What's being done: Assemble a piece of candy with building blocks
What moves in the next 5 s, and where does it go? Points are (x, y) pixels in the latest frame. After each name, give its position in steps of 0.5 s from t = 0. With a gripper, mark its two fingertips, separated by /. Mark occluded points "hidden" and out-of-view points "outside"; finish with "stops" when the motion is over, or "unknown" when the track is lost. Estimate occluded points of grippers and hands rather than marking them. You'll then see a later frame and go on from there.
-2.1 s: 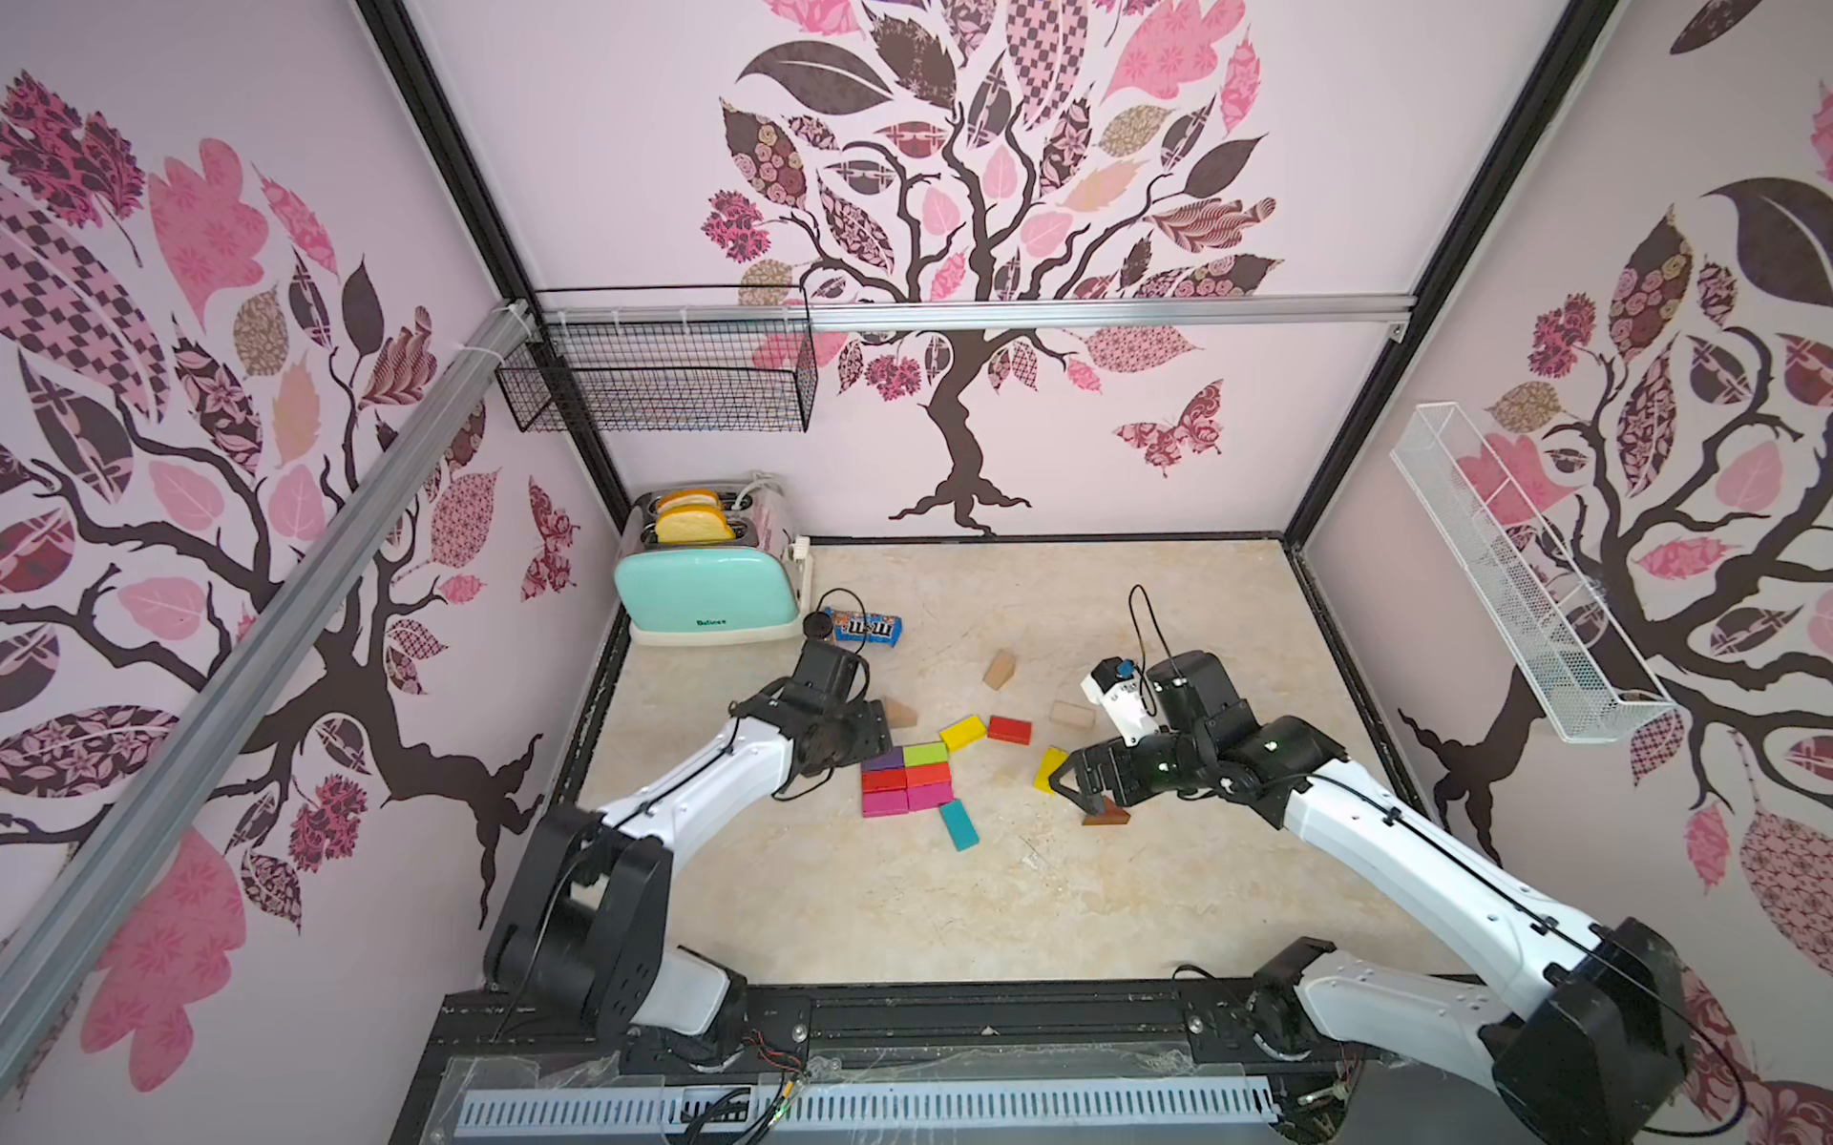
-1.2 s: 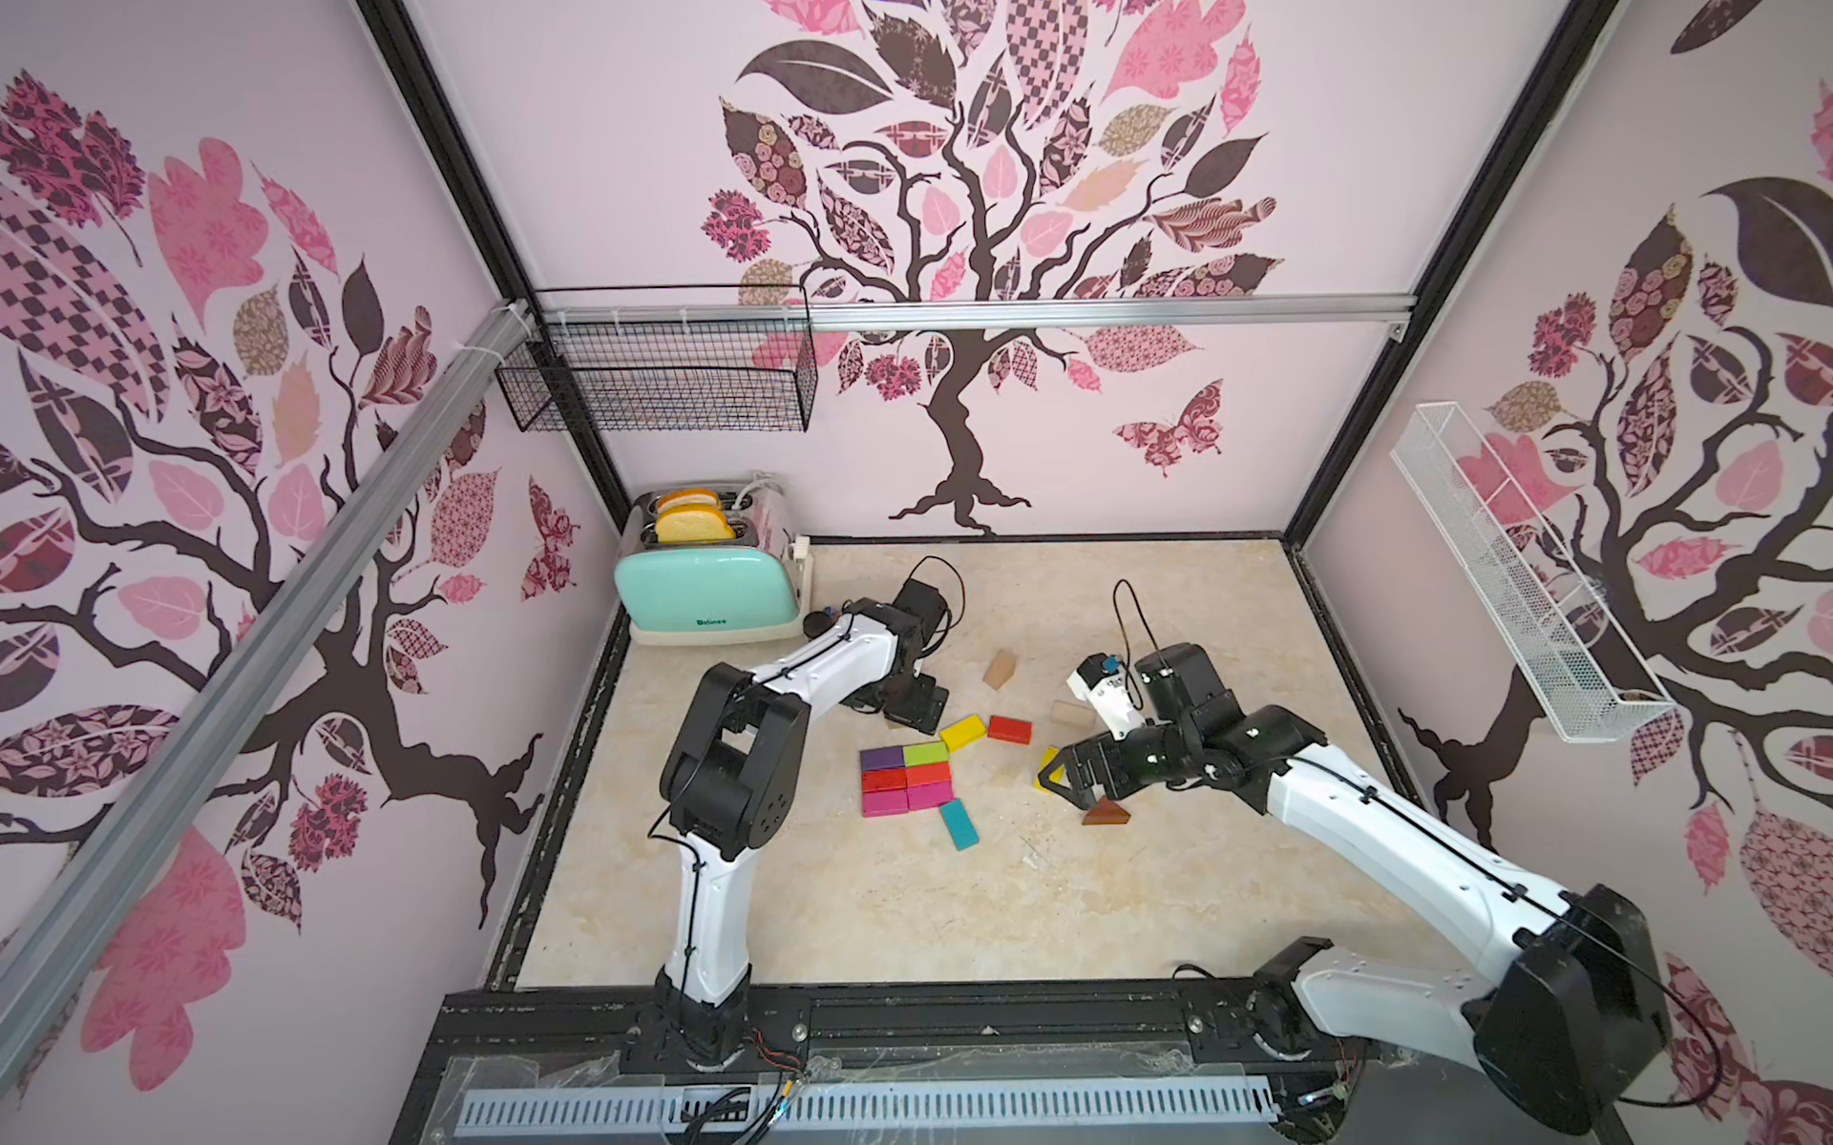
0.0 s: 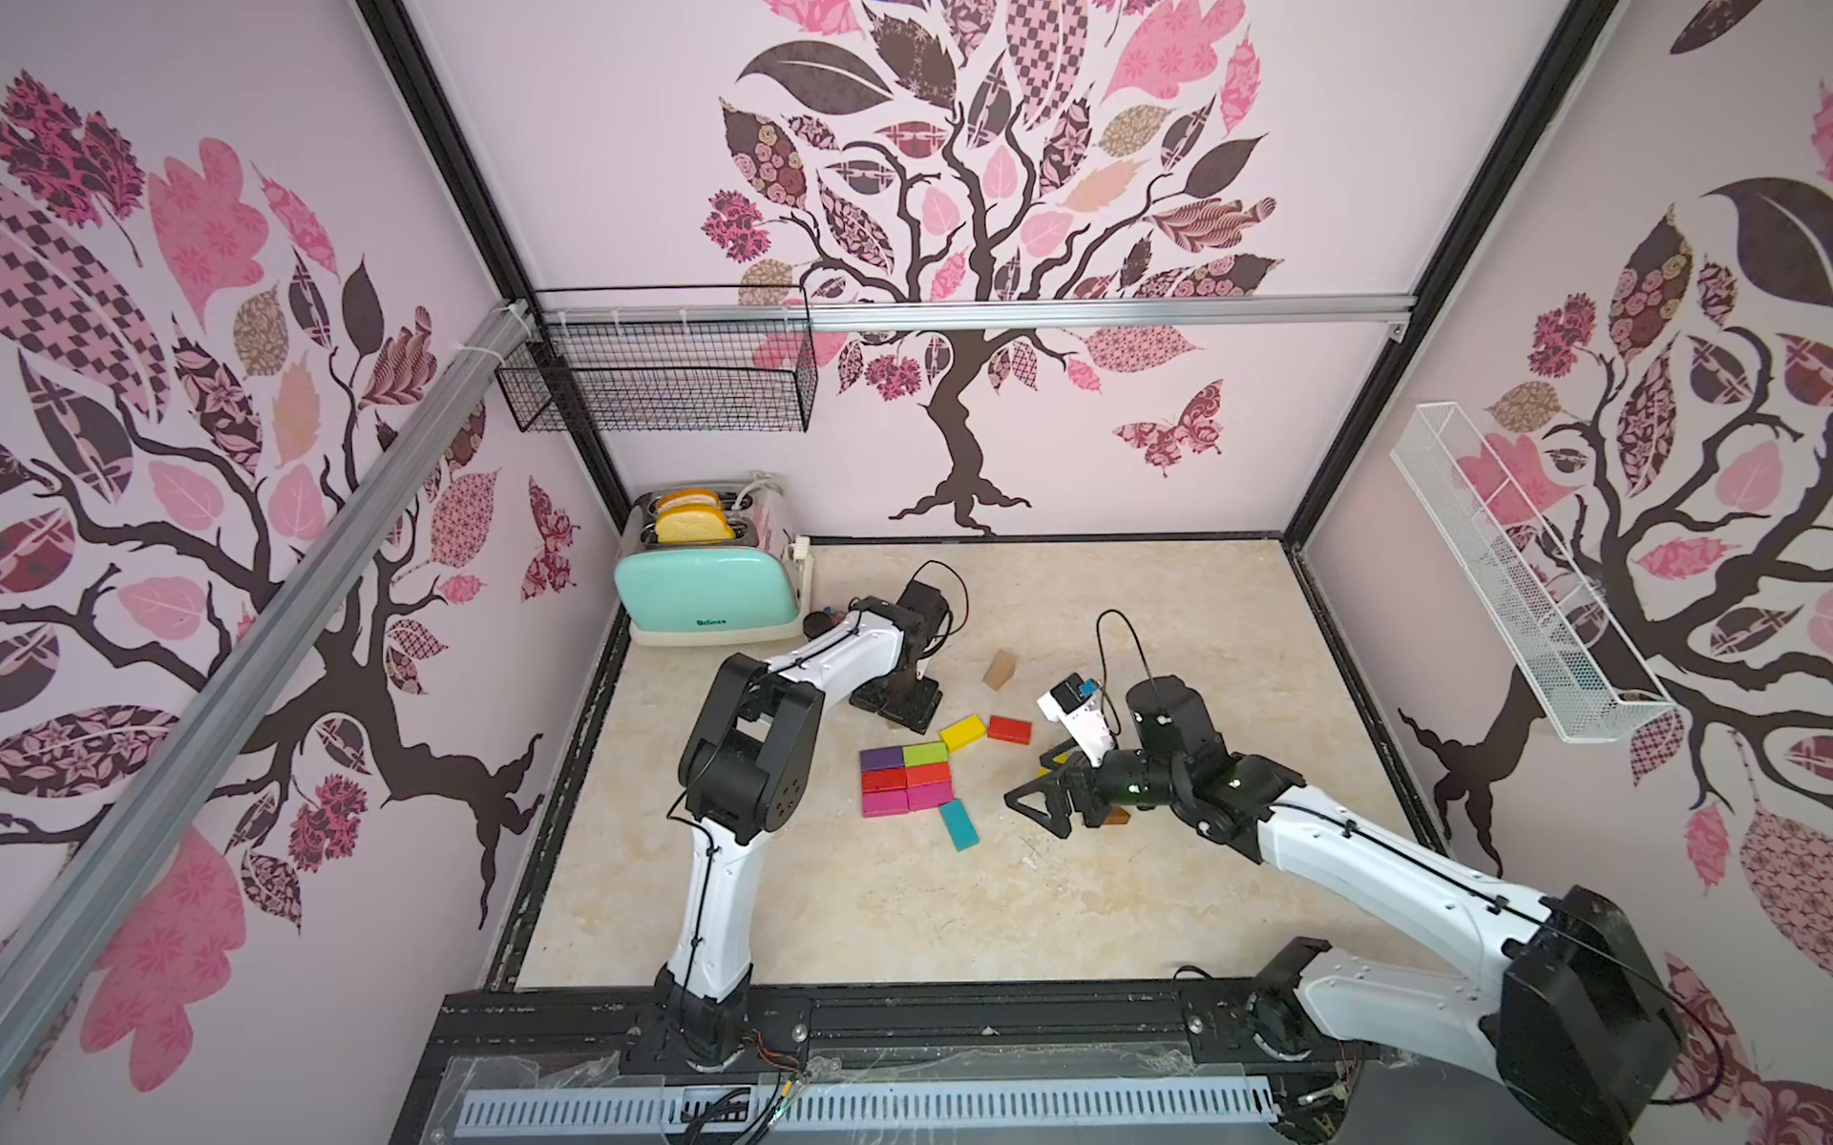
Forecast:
robot's left gripper: (874, 706)/(916, 724) (877, 700)/(915, 716) (877, 704)/(911, 714) (868, 722)/(904, 716) (879, 723)/(915, 714) (879, 726)/(914, 717) (883, 727)/(918, 718) (879, 713)/(925, 702) (785, 714)/(842, 697) (747, 786)/(800, 770) (753, 789)/(795, 769)

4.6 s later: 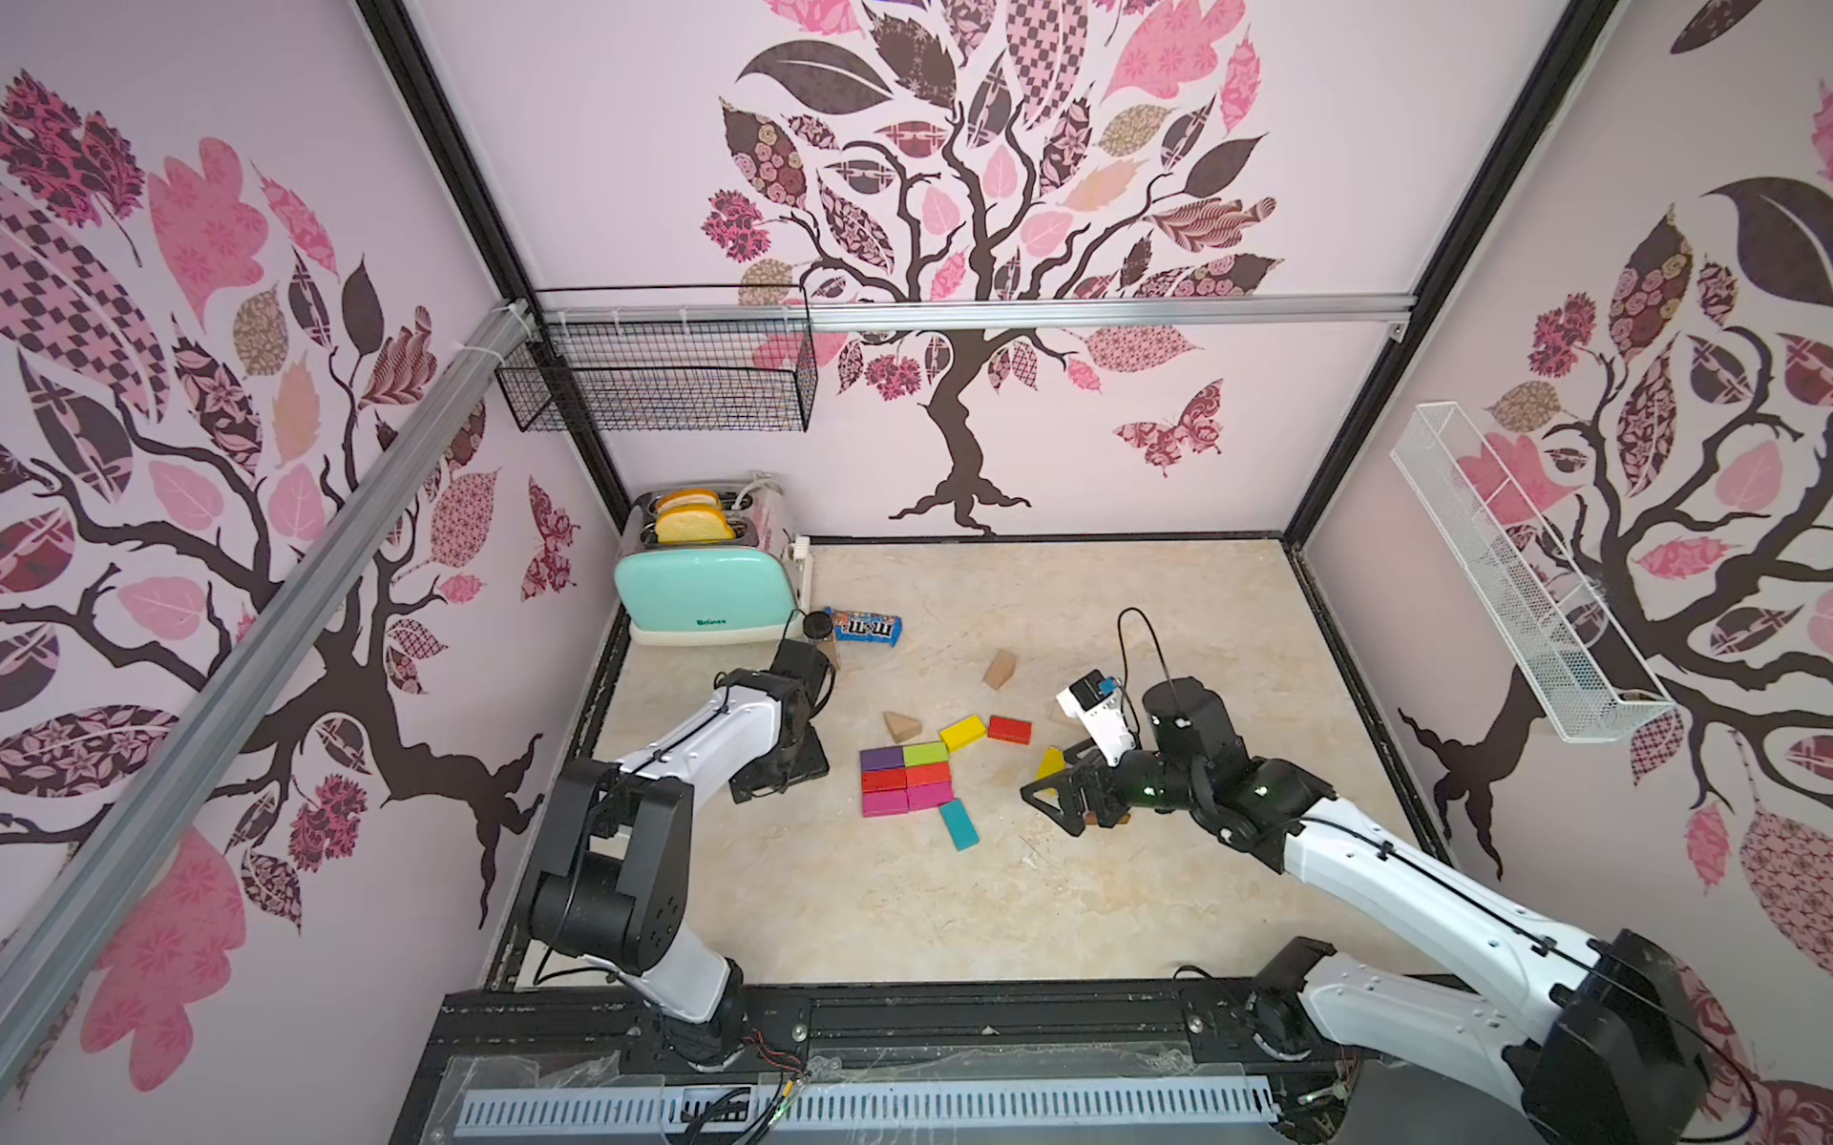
purple triangular block: (776, 776) hidden hidden hidden (971, 870) (971, 877) (969, 879) (961, 877) (950, 872) (937, 868) (920, 864)
robot's left gripper: (748, 788)/(801, 771) (753, 790)/(792, 771) (766, 792)/(785, 781) (855, 811)/(878, 807) (961, 883)/(980, 882) (960, 898)/(979, 895) (948, 894)/(975, 891) (947, 891)/(966, 887) (931, 883)/(949, 877) (921, 882)/(943, 875) (904, 883)/(930, 874)
robot's right gripper: (1021, 794)/(1063, 758) (1020, 795)/(1060, 759) (1021, 796)/(1062, 759) (1031, 787)/(1079, 756) (1052, 805)/(1105, 789) (1045, 840)/(1097, 824) (1040, 849)/(1093, 829) (1021, 875)/(1077, 850) (1001, 886)/(1057, 856) (977, 887)/(1032, 855) (973, 891)/(1029, 858)

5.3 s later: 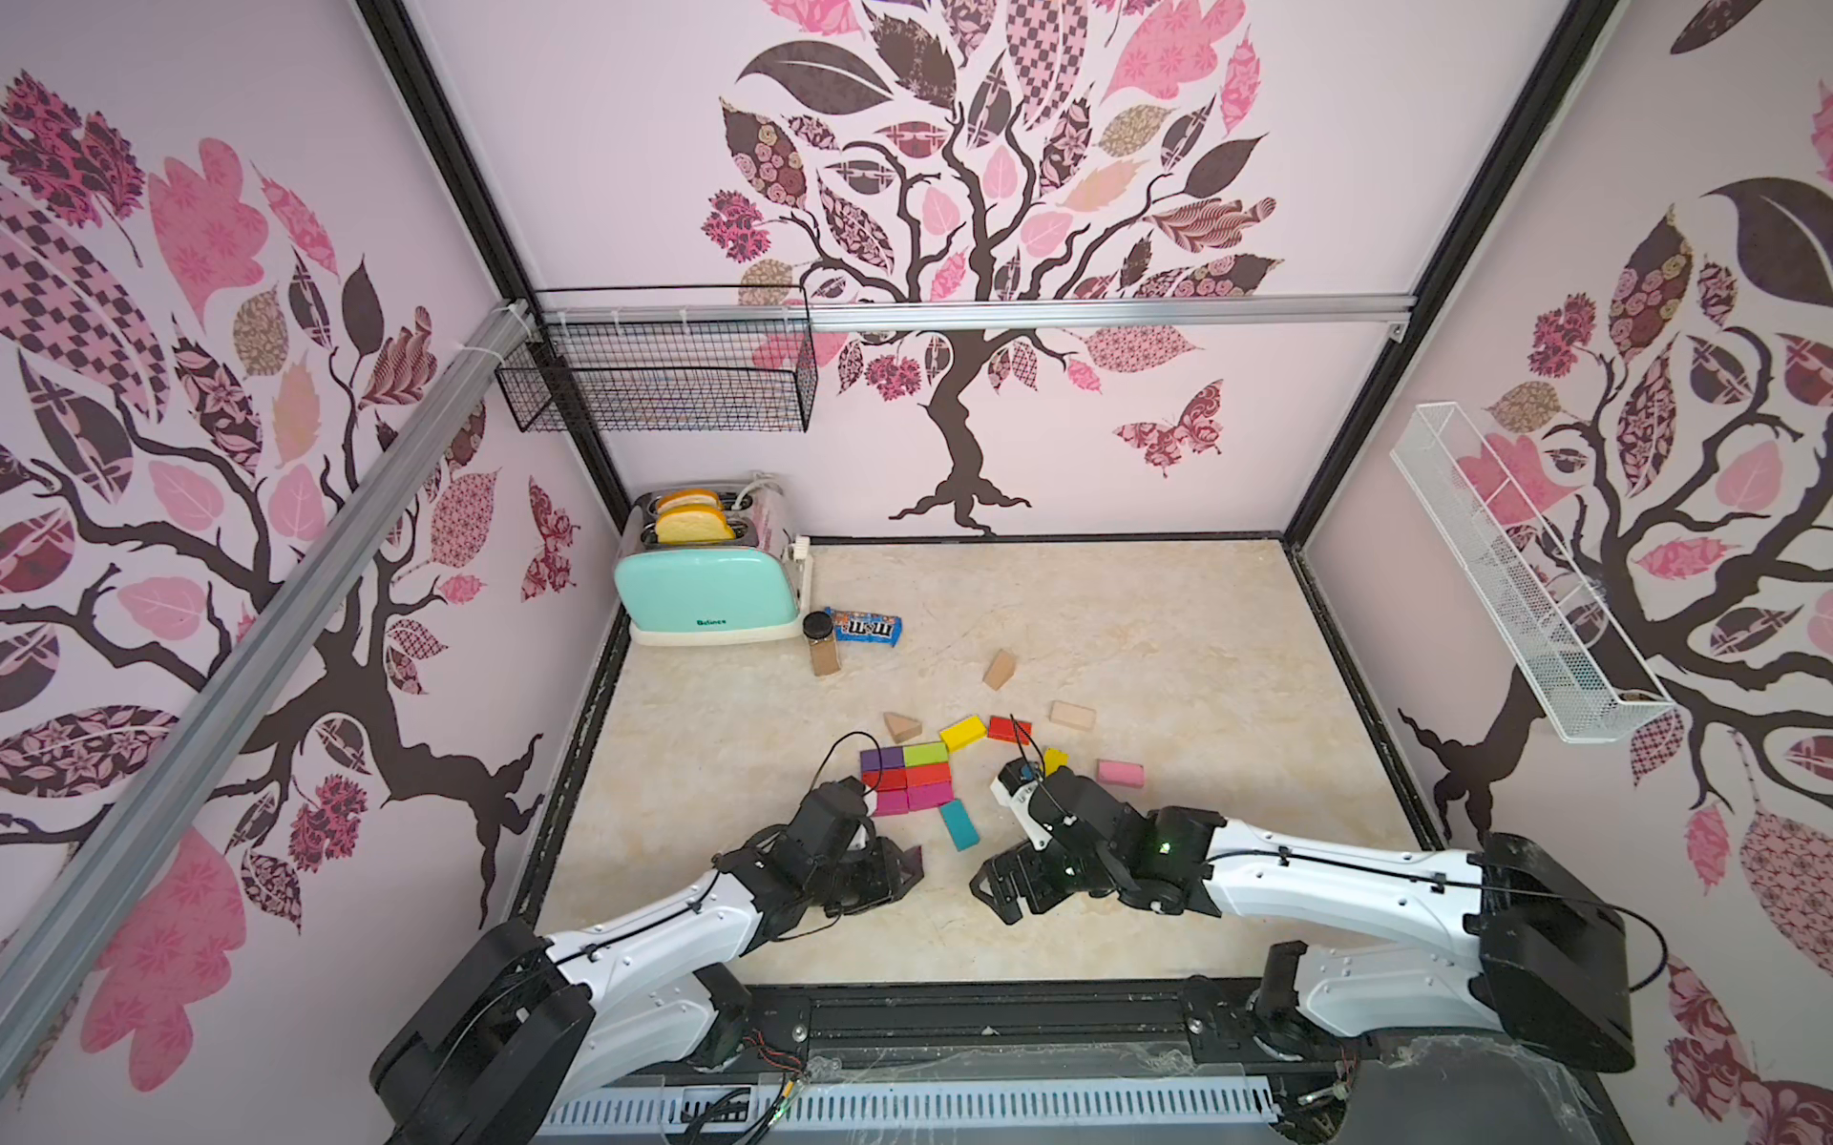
robot's left gripper: (901, 884)/(920, 877) (914, 893)/(929, 883) (927, 890)/(942, 879) (917, 892)/(936, 879) (903, 896)/(929, 879) (875, 905)/(905, 889) (869, 898)/(901, 883) (875, 878)/(907, 868) (895, 874)/(927, 865) (931, 890)/(962, 884) (927, 871)/(957, 865)
robot's right gripper: (971, 889)/(1027, 857) (971, 889)/(1026, 856) (968, 892)/(1021, 856) (937, 907)/(988, 864) (924, 913)/(973, 867) (924, 915)/(972, 868) (931, 912)/(979, 864) (943, 907)/(992, 859) (949, 905)/(999, 858) (962, 905)/(1013, 858) (973, 903)/(1025, 853)

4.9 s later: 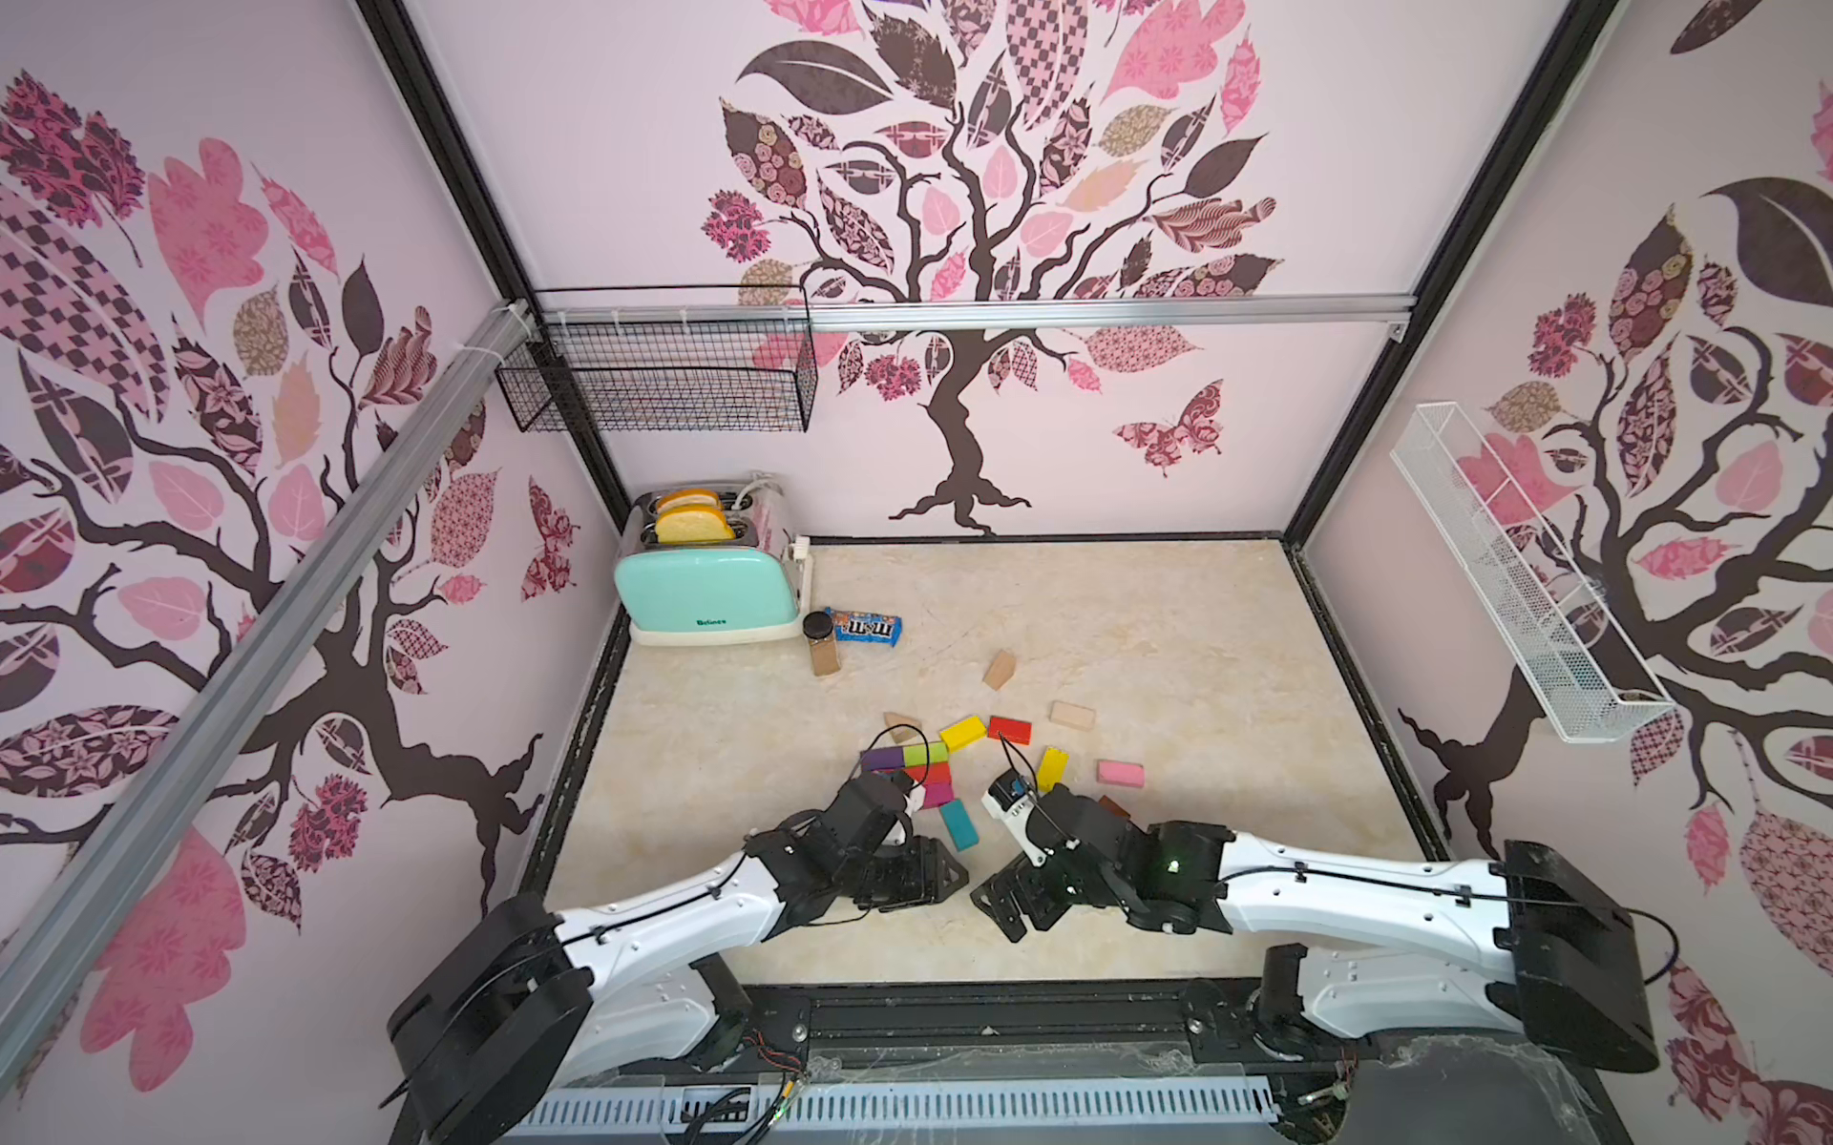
purple triangular block: (939, 867) (934, 867) (927, 867) (914, 866) (899, 861) stops
robot's left gripper: (936, 887)/(967, 881) (870, 857)/(899, 846) (834, 850)/(858, 831) (829, 848)/(851, 829) (832, 847)/(853, 829) (836, 861)/(857, 842) (847, 864)/(862, 851) (855, 867)/(866, 858) (866, 869)/(875, 861) (875, 864)/(884, 856) (881, 843)/(890, 836)
robot's right gripper: (973, 899)/(1026, 851) (957, 914)/(995, 871) (922, 899)/(945, 871) (921, 888)/(931, 874) (914, 875)/(920, 866) (918, 862)/(925, 854) (928, 866)/(934, 858) (940, 847)/(950, 838) (937, 852)/(946, 843) (932, 852)/(942, 843) (945, 869)/(956, 860)

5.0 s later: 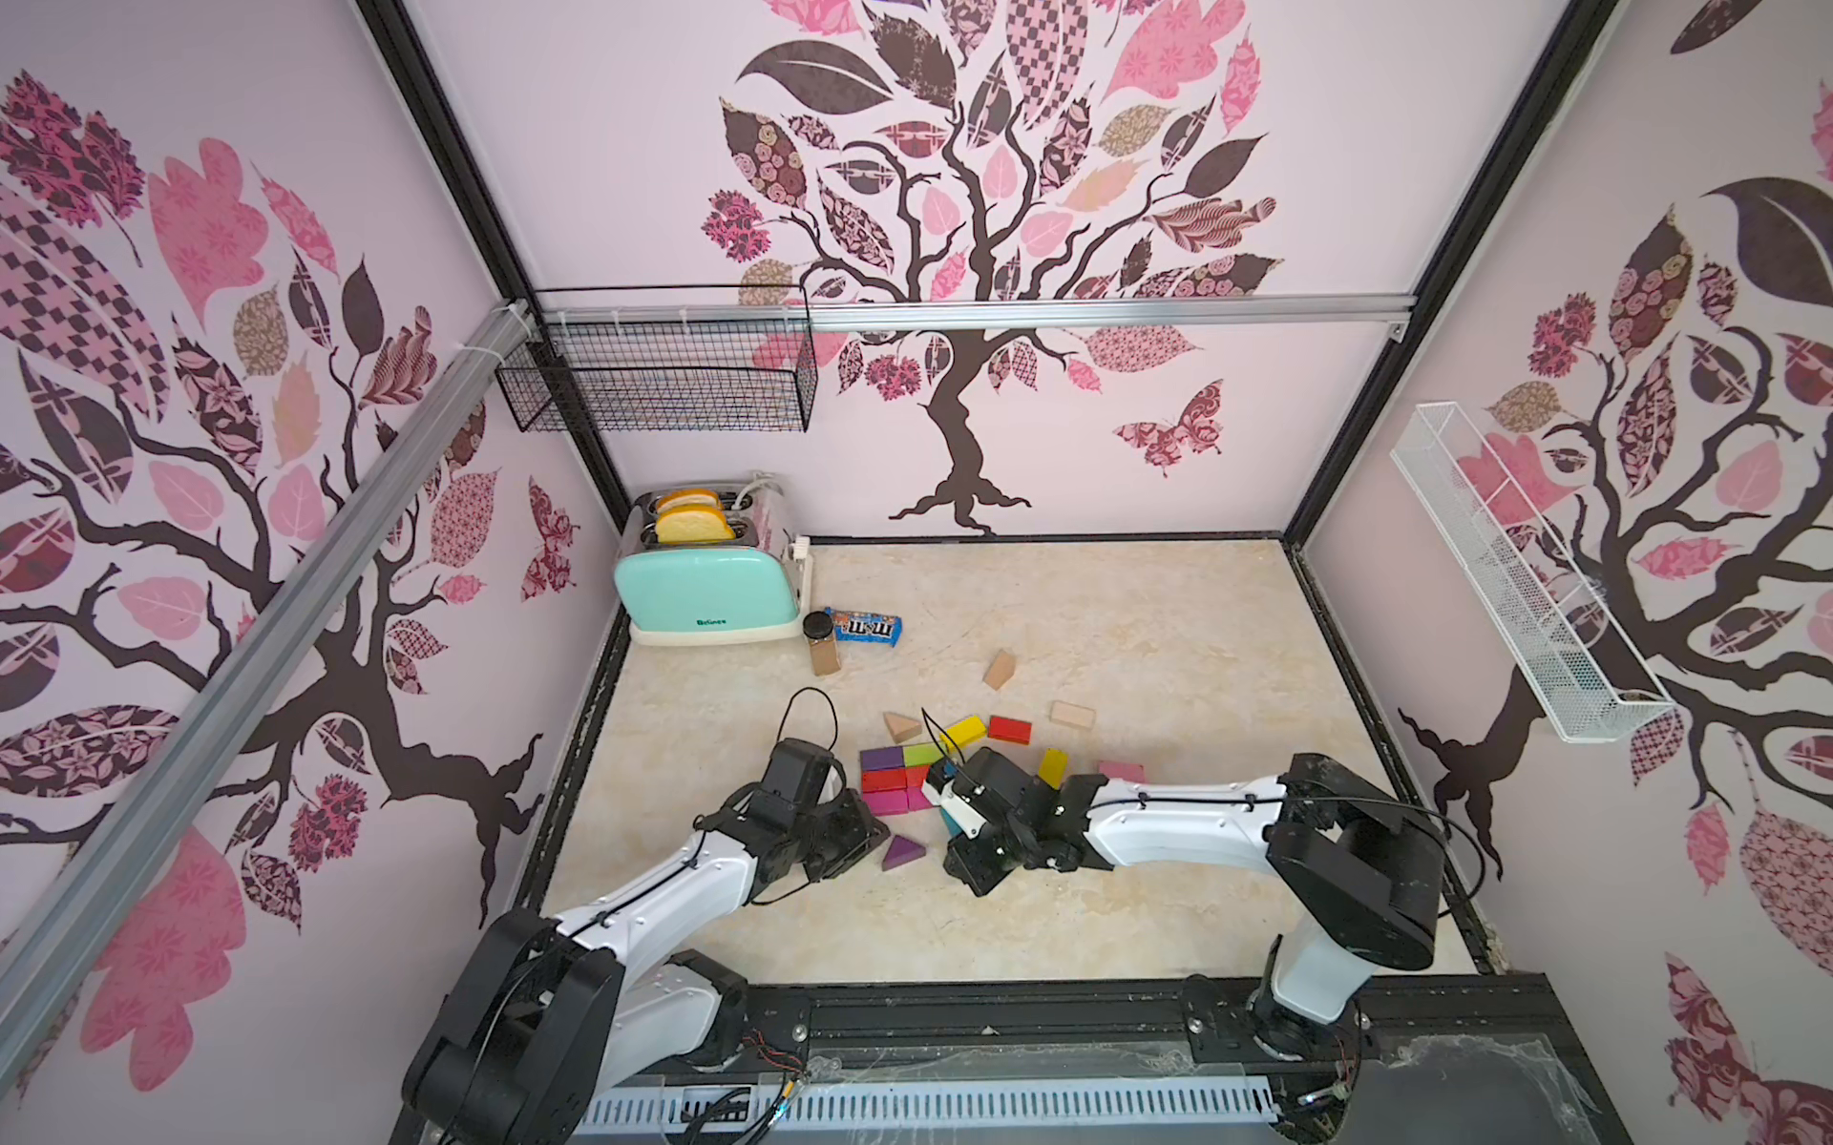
robot's left gripper: (880, 840)/(889, 834) (842, 834)/(852, 825) (832, 838)/(842, 829) (833, 840)/(843, 830) (832, 842)/(842, 832) (853, 851)/(863, 842) (869, 867)/(879, 858) (877, 869)/(887, 860) (881, 860)/(891, 851) stops
robot's right gripper: (945, 871)/(955, 862) (894, 901)/(907, 891) (873, 883)/(886, 874) (881, 865)/(894, 857) (886, 860)/(899, 852) (933, 847)/(950, 836) (942, 802)/(961, 790) stops

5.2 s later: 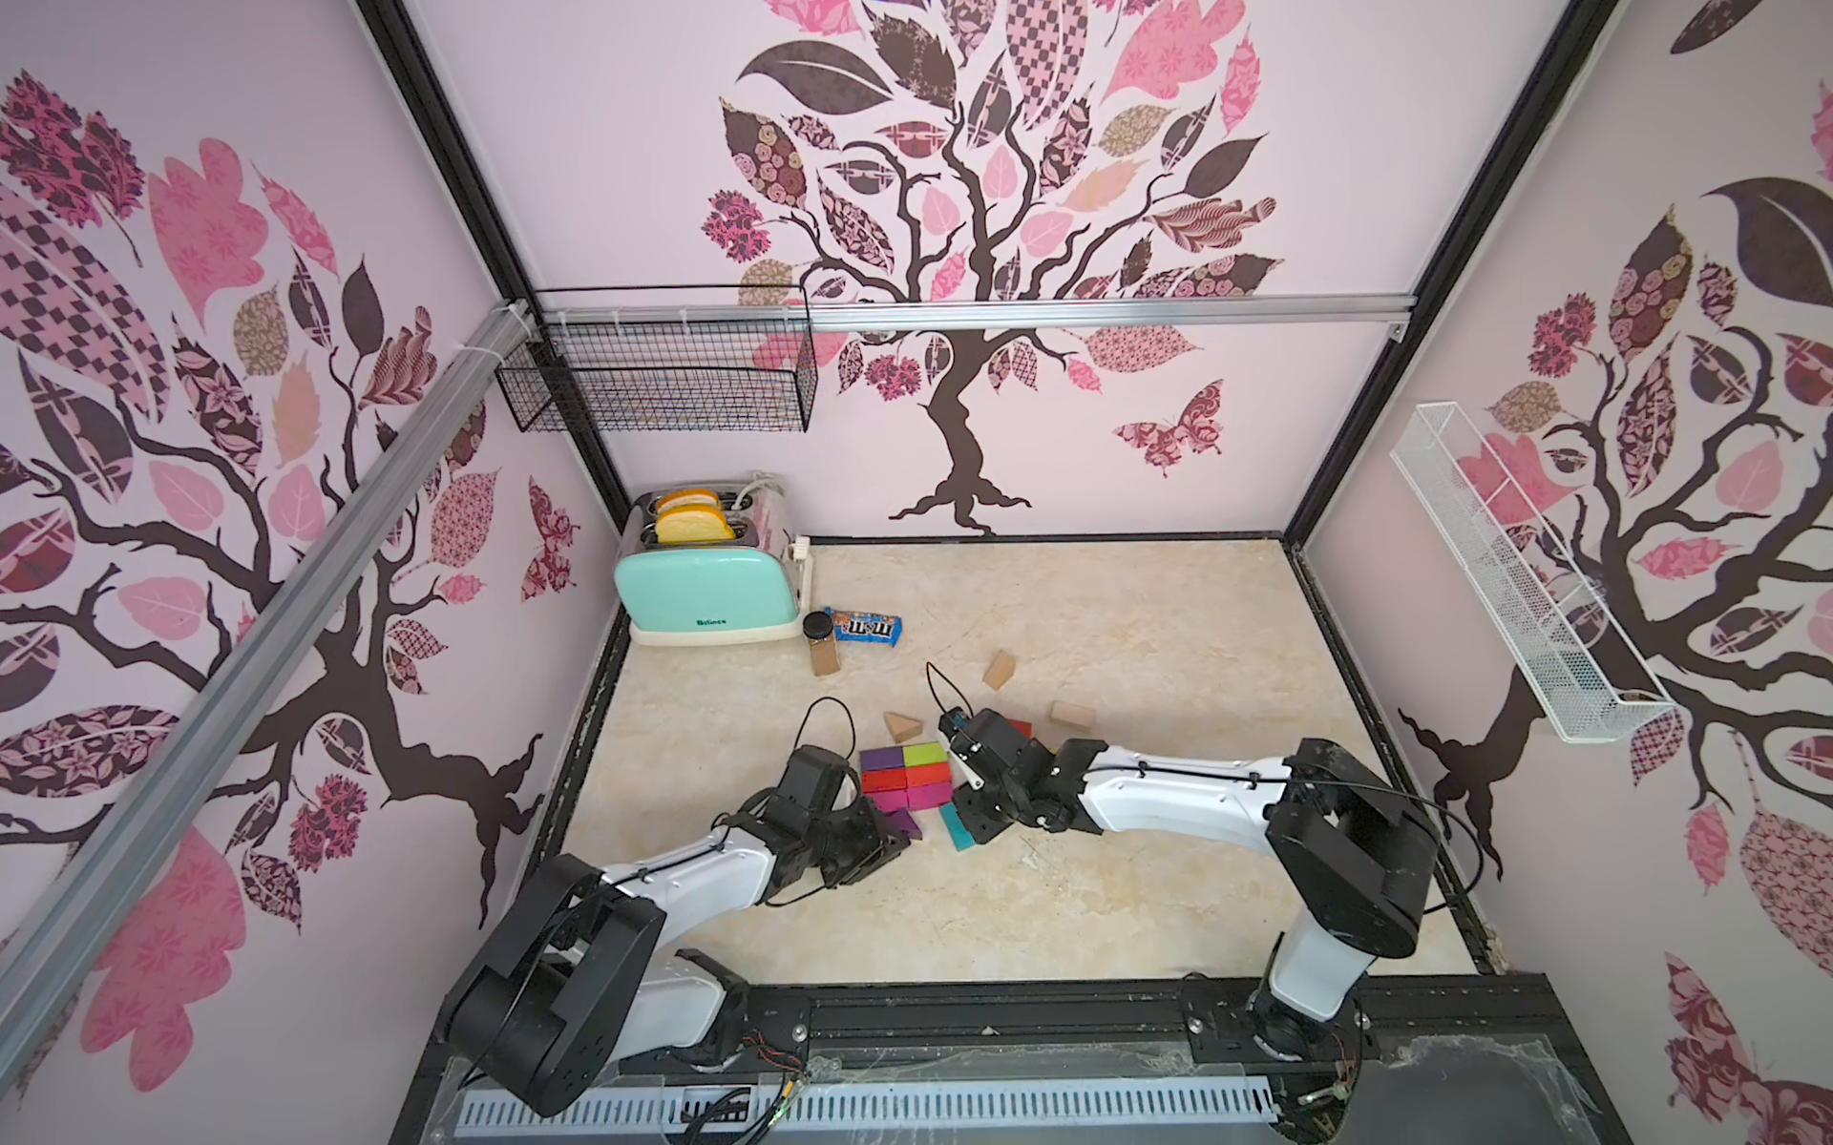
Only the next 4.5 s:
robot's left gripper: (899, 851)/(909, 843) (906, 848)/(916, 840) (899, 793)/(915, 784) (882, 696)/(898, 689) (870, 704)/(887, 698) (872, 708)/(889, 703) (872, 709)/(889, 703) (872, 713)/(889, 708) (871, 718)/(888, 713) (835, 692)/(871, 683)
robot's right gripper: (958, 808)/(977, 795) (963, 806)/(982, 794) (970, 804)/(1011, 776) (987, 790)/(1033, 761) (984, 785)/(1040, 752) (990, 774)/(1045, 745) (993, 776)/(1046, 748) (995, 776)/(1049, 748) (999, 780)/(1052, 751) (1005, 796)/(1057, 765)

